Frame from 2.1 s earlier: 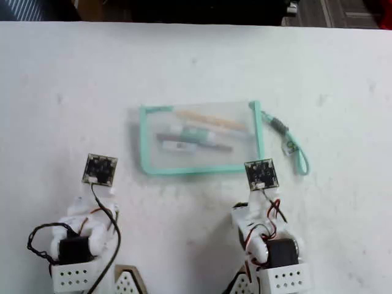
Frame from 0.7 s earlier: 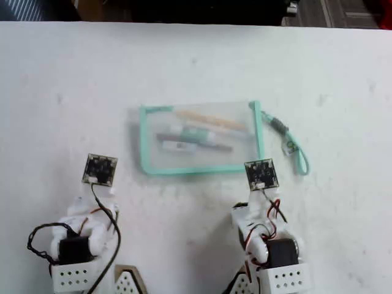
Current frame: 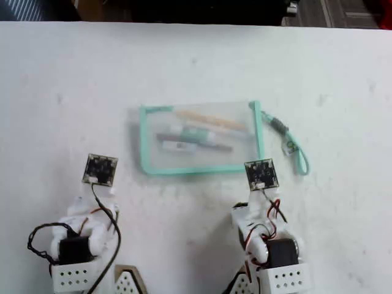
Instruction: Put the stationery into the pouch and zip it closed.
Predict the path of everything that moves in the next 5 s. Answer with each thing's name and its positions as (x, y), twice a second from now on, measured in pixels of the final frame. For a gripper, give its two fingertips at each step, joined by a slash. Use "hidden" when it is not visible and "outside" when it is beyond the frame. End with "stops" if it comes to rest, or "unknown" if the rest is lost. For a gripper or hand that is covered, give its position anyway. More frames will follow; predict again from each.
left gripper: (100, 203)/(103, 204) (102, 202)/(105, 202) (101, 182)/(104, 183) (121, 175)/(124, 176) (137, 167)/(140, 168) (146, 156)/(148, 158) (155, 146)/(157, 147) (146, 151)/(156, 156) (148, 147)/(150, 148) (144, 147)/(146, 149) (136, 147)/(139, 148)
right gripper: (244, 205)/(247, 204) (243, 184)/(247, 184) (284, 165)/(287, 166) (299, 165)/(302, 166) (304, 167)/(307, 168) (293, 173)/(296, 173) (282, 179)/(286, 179) (274, 188)/(277, 186) (274, 186)/(277, 184) (275, 176)/(281, 173) (274, 157)/(285, 152)

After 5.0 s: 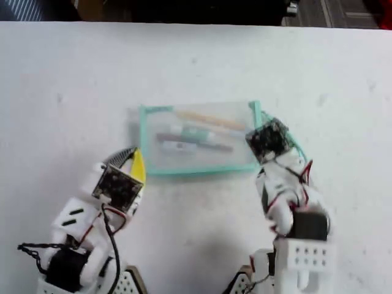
translucent pouch with mint trim: (202, 138) (202, 138) (202, 138) (202, 138) (201, 140) (200, 142) (199, 143) (195, 145) (186, 148) (174, 149) (171, 145)
left gripper: (136, 147)/(139, 148) (140, 146)/(148, 149) (141, 138)/(154, 143) (139, 140)/(153, 146) (145, 141)/(150, 143) (146, 141)/(149, 143) (146, 141)/(149, 143) (145, 141)/(148, 142) (135, 139)/(139, 141) (109, 137)/(112, 137) (111, 137)/(113, 137)
right gripper: (274, 157)/(285, 152) (269, 141)/(285, 134) (267, 126)/(284, 119) (265, 123)/(281, 116) (265, 122)/(278, 115) (266, 121)/(274, 116) (264, 117)/(269, 114) (252, 107)/(256, 105) (232, 105)/(236, 102) (219, 98)/(223, 95) (206, 89)/(210, 86)

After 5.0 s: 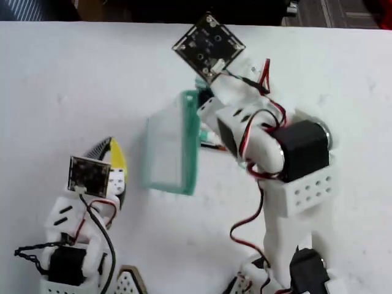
translucent pouch with mint trim: (171, 145) (195, 141) (158, 165) (169, 173) (179, 181) (173, 186) (186, 190) (178, 183) (172, 183) stops
left gripper: (111, 137)/(113, 137) (128, 142)/(130, 143) (128, 142)/(130, 143) (100, 141)/(113, 142) (74, 130)/(97, 130) (118, 122)/(139, 125) (154, 152)/(172, 162) (135, 149)/(156, 159) (118, 177)/(147, 200) (129, 179)/(160, 206) (145, 171)/(177, 198)
right gripper: (206, 89)/(210, 86) (190, 88)/(195, 84) (153, 133)/(156, 129) (164, 143)/(168, 139) (175, 156)/(179, 152) (188, 177)/(192, 173) (205, 164)/(208, 160) (191, 142)/(194, 139) (177, 140)/(181, 136) (172, 141)/(176, 137) (169, 142)/(173, 138)

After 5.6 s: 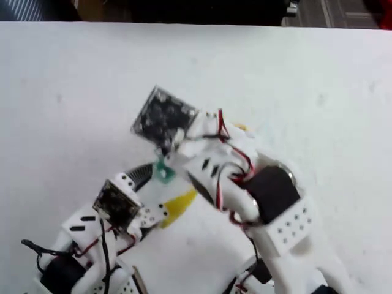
translucent pouch with mint trim: (168, 186) (168, 175) (167, 164) (165, 168) (164, 167) (162, 166) (163, 165) (166, 162) (167, 157) (168, 154) (168, 153)
left gripper: (165, 162)/(197, 190) (160, 149)/(182, 167) (156, 137)/(167, 145) (154, 149)/(182, 164) (153, 151)/(164, 156) (152, 150)/(162, 154) (151, 152)/(161, 156) stops
right gripper: (165, 143)/(168, 140) (164, 134)/(168, 130) (164, 125)/(167, 121) (165, 132)/(169, 128) (162, 131)/(166, 127) (165, 130)/(169, 126) (171, 126)/(175, 122) (181, 115)/(185, 111) (199, 101)/(202, 98) (209, 91)/(213, 87) (209, 89)/(213, 86)

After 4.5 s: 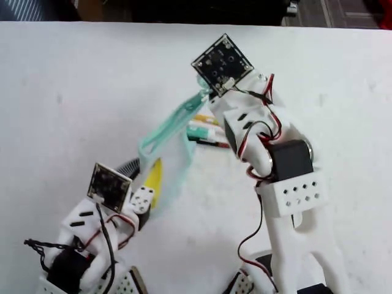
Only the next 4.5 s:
translucent pouch with mint trim: (168, 154) (168, 153) (149, 146) (115, 136) (117, 138) (127, 138) stops
left gripper: (151, 154)/(160, 158) (151, 154)/(160, 158) (129, 146)/(140, 148) (98, 142)/(110, 140) (100, 144)/(113, 143) (113, 142)/(132, 143) stops
right gripper: (209, 91)/(213, 87) (209, 89)/(213, 86) (196, 132)/(236, 85) (199, 134)/(236, 92) (202, 129)/(226, 108) (204, 130)/(221, 112) (205, 129)/(219, 112) (207, 127)/(217, 113) (209, 124)/(215, 114) (210, 121)/(214, 115)

